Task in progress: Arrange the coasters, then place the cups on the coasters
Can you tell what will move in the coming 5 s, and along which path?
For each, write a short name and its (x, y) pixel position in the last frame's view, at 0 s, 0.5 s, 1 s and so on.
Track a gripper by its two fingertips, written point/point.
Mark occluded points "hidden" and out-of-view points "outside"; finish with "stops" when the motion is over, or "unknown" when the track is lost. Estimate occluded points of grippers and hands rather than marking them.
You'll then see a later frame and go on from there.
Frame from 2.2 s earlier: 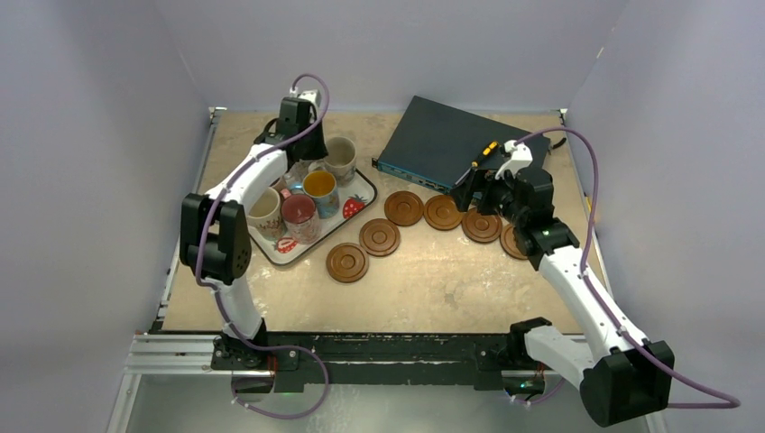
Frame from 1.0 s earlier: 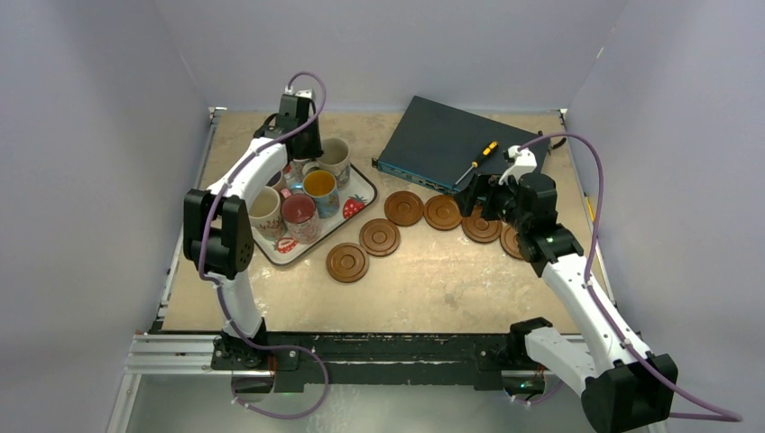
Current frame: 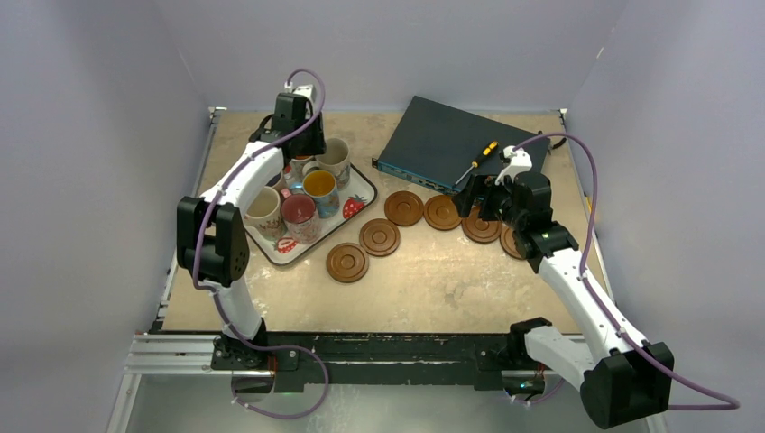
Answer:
tall cream mug: (333, 159) (336, 161) (339, 163) (342, 163) (343, 159) (353, 152) (385, 171) (396, 187) (404, 193) stops
robot's left gripper: (316, 146)/(325, 146) (320, 153)/(328, 153) (329, 157)/(336, 157) (333, 161)/(334, 161) (332, 155)/(333, 155) (338, 148)/(340, 148) (376, 163)/(378, 164) (393, 177)/(394, 178) (401, 181)/(402, 182) stops

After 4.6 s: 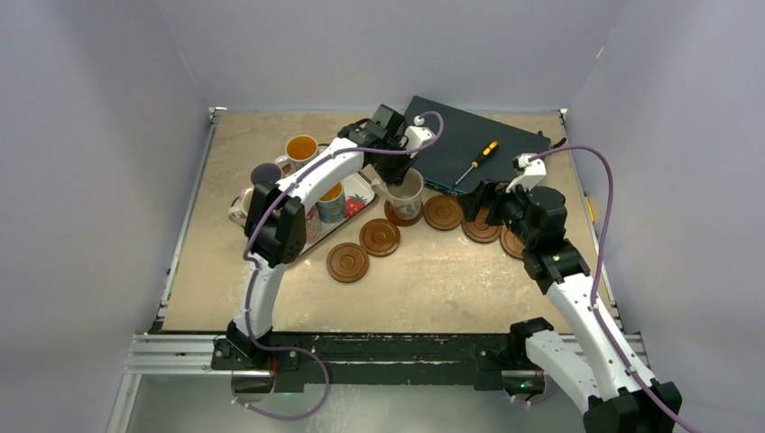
robot's left gripper: (402, 181)/(403, 182) (403, 173)/(408, 178) (400, 157)/(416, 175) (367, 135)/(393, 149) (292, 149)/(320, 147) (276, 159)/(296, 147) (286, 168)/(301, 156) (285, 159)/(299, 149) (299, 153)/(315, 145) (294, 162)/(313, 151) (292, 161)/(310, 148)
robot's right gripper: (459, 195)/(490, 193) (461, 195)/(491, 193) (461, 196)/(492, 193) (455, 199)/(484, 195) (401, 224)/(425, 217) (401, 215)/(425, 210) (407, 211)/(431, 204) stops

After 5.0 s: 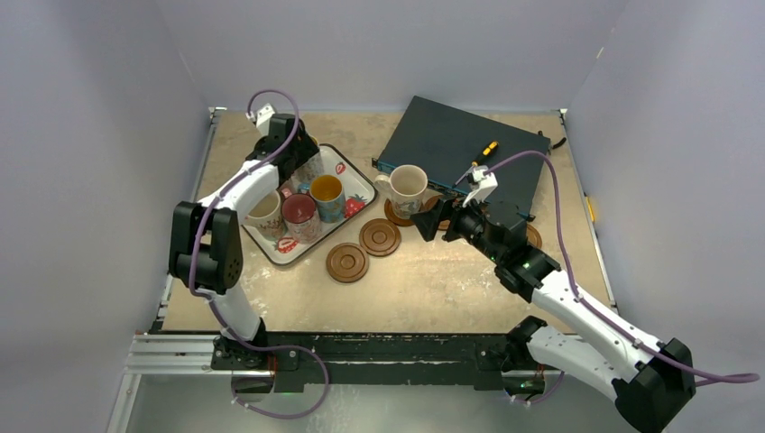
white mug with orange interior: (307, 159) (308, 159) (309, 160) (308, 164) (331, 171) (353, 180) (366, 205) (376, 226) stops
robot's left gripper: (291, 161)/(310, 147) (288, 160)/(305, 146) (295, 162)/(300, 158) (293, 167)/(294, 167) (296, 146)/(297, 145) (334, 178)/(335, 178) (349, 207)/(350, 207) (360, 221)/(362, 221) stops
robot's right gripper: (411, 214)/(437, 207) (412, 215)/(437, 208) (413, 216)/(438, 209) (413, 209)/(440, 204) (416, 194)/(446, 191) (471, 160)/(508, 166) (482, 167)/(520, 175) stops

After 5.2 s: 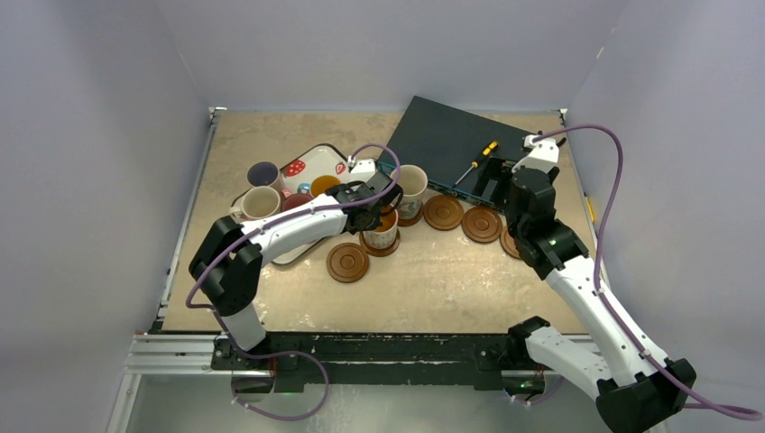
cream floral mug: (264, 212) (264, 212) (264, 212) (264, 212) (264, 212) (264, 212) (264, 212) (264, 212) (262, 212) (252, 218) (280, 213)
robot's left gripper: (365, 221)/(366, 221) (364, 217)/(370, 217) (360, 211)/(373, 210) (325, 178)/(355, 173) (263, 172)/(289, 162) (268, 197)/(282, 191) (264, 200)/(271, 197) (269, 201)/(275, 199) (269, 202)/(271, 201) (263, 209)/(265, 209) (259, 196)/(261, 195)

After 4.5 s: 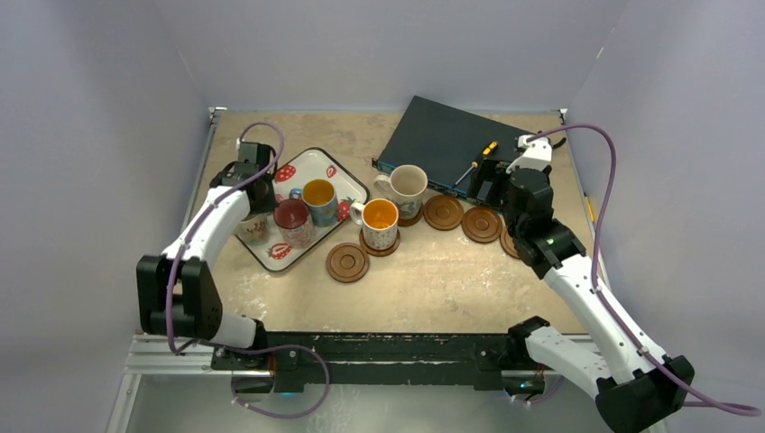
cream floral mug: (251, 219) (281, 213) (312, 206) (342, 200) (347, 241) (347, 251) stops
robot's left gripper: (263, 209)/(265, 209) (258, 194)/(261, 194) (296, 160)/(298, 160) (361, 191)/(363, 192) (370, 239)/(372, 241) (359, 254)/(361, 255) (356, 239)/(358, 240) (357, 246)/(359, 247) stops

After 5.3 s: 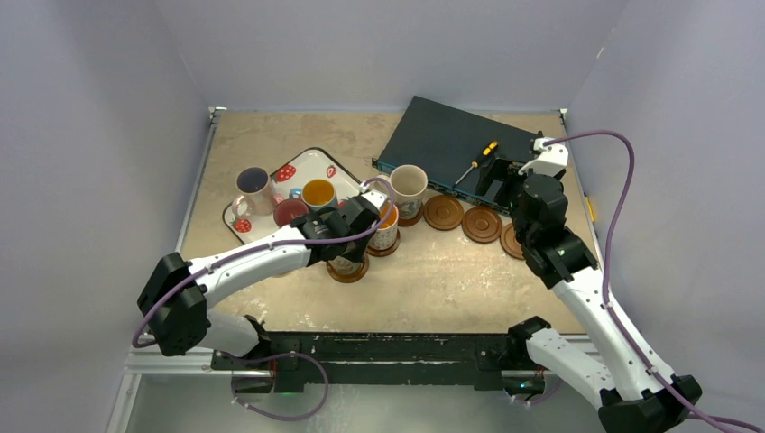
pale pink mug with purple interior: (256, 191) (256, 191) (256, 191) (256, 191) (256, 191) (256, 191) (256, 191) (266, 188) (274, 187) (272, 188) (267, 177)
robot's left gripper: (359, 249)/(361, 250) (355, 245)/(365, 250) (356, 212)/(381, 223) (279, 169)/(305, 163) (254, 191)/(272, 173) (239, 199)/(251, 178) (243, 201)/(252, 188) (253, 189)/(255, 188) (253, 190)/(266, 184) (260, 192)/(261, 191) (249, 175)/(250, 175)
robot's right gripper: (484, 166)/(522, 174) (484, 166)/(522, 174) (484, 167)/(521, 174) (475, 166)/(513, 169) (471, 169)/(509, 169) (469, 169)/(507, 170) (467, 170)/(504, 170) stops

